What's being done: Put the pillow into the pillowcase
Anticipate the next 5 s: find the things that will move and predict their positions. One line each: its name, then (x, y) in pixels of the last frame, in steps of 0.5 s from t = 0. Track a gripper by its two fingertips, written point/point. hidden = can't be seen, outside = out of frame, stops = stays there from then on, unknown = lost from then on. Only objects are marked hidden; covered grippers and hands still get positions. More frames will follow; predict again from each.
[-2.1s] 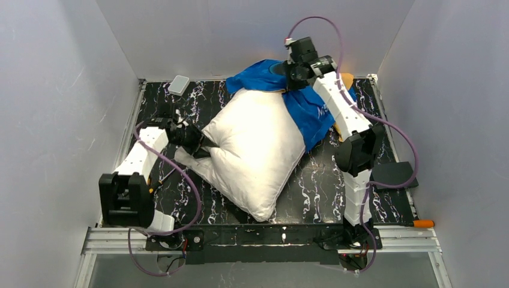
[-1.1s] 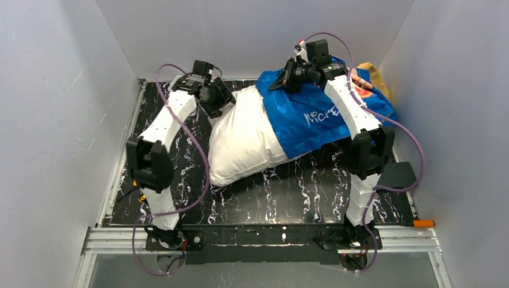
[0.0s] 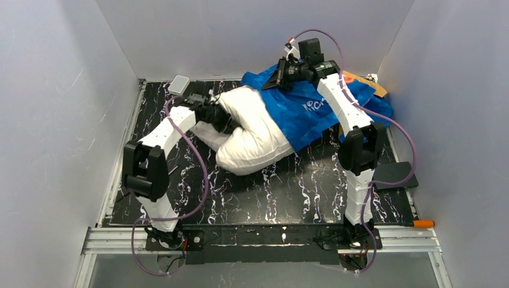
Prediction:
white pillow: (254, 127) (253, 122) (250, 119) (248, 116) (251, 116) (252, 116) (251, 115) (252, 113) (254, 117) (254, 121) (254, 121)
blue and orange pillowcase: (317, 106) (311, 102) (307, 101) (302, 99) (304, 96) (306, 94) (308, 91) (313, 94) (315, 104) stops
left gripper: (239, 124)/(233, 131) (242, 114)/(235, 120) (240, 111)/(235, 117) (239, 108)/(234, 114) (241, 111)/(235, 117) (240, 114)/(234, 120) (239, 108)/(234, 115) (241, 104)/(236, 110) (244, 117)/(238, 122) (244, 126)/(238, 132) (245, 126)/(238, 132)
right gripper: (262, 87)/(266, 89) (263, 92)/(272, 93) (272, 101)/(287, 101) (280, 111)/(301, 110) (291, 131)/(301, 131) (289, 113)/(293, 115) (264, 101)/(268, 104) (245, 96)/(249, 100) (253, 88)/(265, 93) (268, 78)/(284, 80) (272, 81)/(276, 83)

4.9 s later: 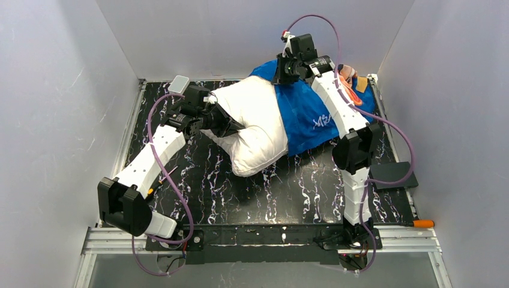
white pillow: (254, 121) (254, 123) (251, 125) (247, 133) (248, 137) (249, 137) (249, 129) (250, 122) (255, 122) stops
blue and orange pillowcase: (317, 106) (314, 107) (310, 100) (302, 99) (301, 98) (302, 98) (305, 99) (308, 99) (312, 96) stops
left gripper: (244, 126)/(238, 132) (248, 123)/(241, 128) (249, 115)/(243, 121) (232, 123)/(223, 136) (223, 135)/(213, 153) (221, 142)/(214, 152) (225, 128)/(220, 134) (233, 113)/(228, 119) (241, 109)/(236, 114) (243, 107)/(238, 114) (247, 104)/(242, 111)
right gripper: (274, 82)/(278, 84) (257, 78)/(260, 81) (246, 83)/(250, 86) (254, 91)/(269, 92) (258, 105)/(275, 101) (265, 101)/(274, 100) (259, 88)/(263, 90) (249, 86)/(253, 89) (248, 99)/(254, 101) (244, 110)/(254, 108) (252, 108)/(257, 109)

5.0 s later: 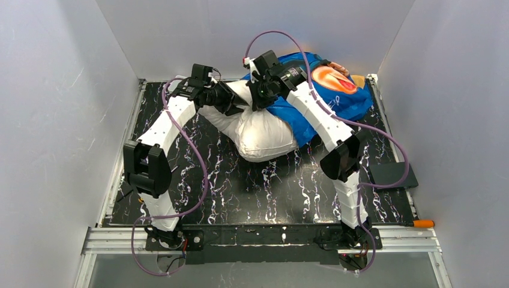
white pillow: (256, 121) (246, 97) (235, 69) (231, 56) (234, 51) (239, 46) (244, 42) (247, 39) (249, 38) (248, 41) (251, 42)
blue and orange pillowcase: (315, 96) (311, 100) (306, 104) (306, 100) (308, 97) (312, 94) (316, 91) (318, 89) (319, 87) (317, 91) (303, 102)
left gripper: (247, 103)/(243, 111) (235, 106)/(229, 121) (222, 113)/(214, 133) (226, 114)/(220, 134) (234, 113)/(232, 129) (241, 109)/(240, 123) (249, 105)/(248, 119) (258, 102)/(256, 116) (265, 98)/(263, 112) (259, 100)/(257, 112) (238, 99)/(236, 108)
right gripper: (253, 108)/(258, 109) (254, 77)/(259, 80) (257, 42)/(261, 45) (258, 23)/(262, 27) (262, 15)/(265, 19) (269, 7)/(272, 12) (273, 3)/(276, 8) (275, 1)/(279, 6) (277, 0)/(280, 5) (280, 2)/(283, 8) (295, 12)/(298, 19)

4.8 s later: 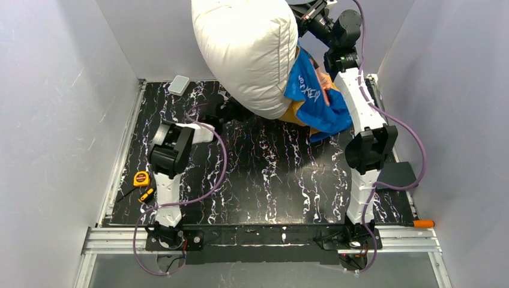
white pillow: (247, 45) (258, 36) (256, 37) (267, 65) (273, 108) (291, 137) (302, 144) (309, 147) stops
blue and orange pillowcase: (315, 97) (284, 111) (228, 107) (197, 114) (211, 145) (210, 147) (212, 144) (222, 131) (222, 129) (220, 132) (224, 126)
left gripper: (251, 104)/(250, 115) (217, 90)/(215, 96) (183, 40)/(180, 44) (211, 43)/(207, 48) (224, 95)/(221, 99) (233, 107)/(230, 110) (244, 103)/(242, 107) (273, 83)/(271, 87) (272, 83)/(270, 86) (266, 86)/(264, 89) (275, 80)/(273, 83)
right gripper: (285, 6)/(289, 12) (311, 23)/(312, 30) (331, 18)/(334, 24) (326, 74)/(329, 81) (320, 100)/(323, 108) (333, 89)/(349, 96) (301, 90)/(317, 92) (275, 97)/(280, 102) (269, 104)/(273, 108) (270, 113)/(275, 115) (272, 103)/(276, 106)

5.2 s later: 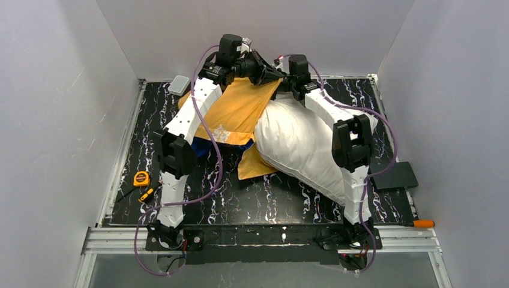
white pillow: (309, 146) (307, 147) (307, 142) (301, 147) (279, 144) (272, 143) (270, 136) (270, 134) (270, 132) (271, 129) (277, 128)
blue and orange pillowcase: (227, 122) (223, 124) (220, 129) (222, 125) (219, 98) (216, 93) (209, 96) (211, 94) (215, 93) (215, 94) (207, 109)
left gripper: (283, 75)/(281, 78) (268, 84)/(266, 87) (263, 84)/(261, 87) (268, 83)/(266, 86) (268, 77)/(264, 81) (260, 94)/(253, 98) (269, 108)/(261, 113) (238, 111)/(228, 117) (210, 113)/(201, 118) (211, 116)/(205, 120) (225, 129)/(221, 133)
right gripper: (273, 93)/(276, 98) (268, 102)/(276, 106) (284, 114)/(305, 118) (271, 125)/(279, 125) (256, 106)/(262, 109) (255, 95)/(260, 100) (256, 89)/(262, 96) (250, 89)/(255, 94) (247, 89)/(253, 93) stops

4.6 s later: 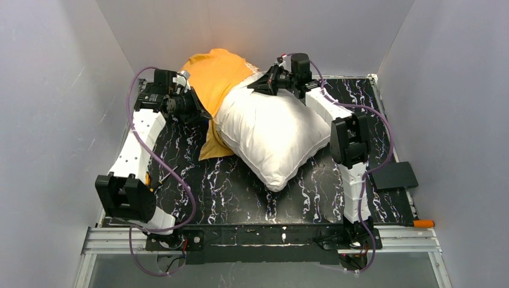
white pillow: (271, 128) (279, 128) (284, 130) (283, 135) (283, 140) (280, 141) (271, 144) (266, 143) (261, 145) (230, 169) (224, 173)
blue and orange pillowcase: (215, 94) (204, 113) (198, 125) (197, 131) (196, 135) (198, 134) (193, 127) (196, 119) (204, 110) (200, 113) (195, 113)
left gripper: (212, 117)/(206, 121) (229, 132)/(225, 137) (241, 136)/(238, 141) (241, 115)/(236, 119) (241, 96)/(235, 99) (243, 89)/(239, 91) (257, 85)/(248, 91) (245, 96)/(232, 105) (214, 117)/(195, 132) (228, 124)/(209, 137) (231, 144)/(219, 150)
right gripper: (247, 86)/(253, 90) (245, 89)/(250, 93) (243, 96)/(249, 99) (244, 109)/(249, 111) (244, 120)/(249, 121) (242, 110)/(247, 113) (238, 105)/(243, 109) (248, 101)/(257, 107) (266, 104)/(283, 110) (250, 118)/(264, 126) (259, 109)/(272, 118)

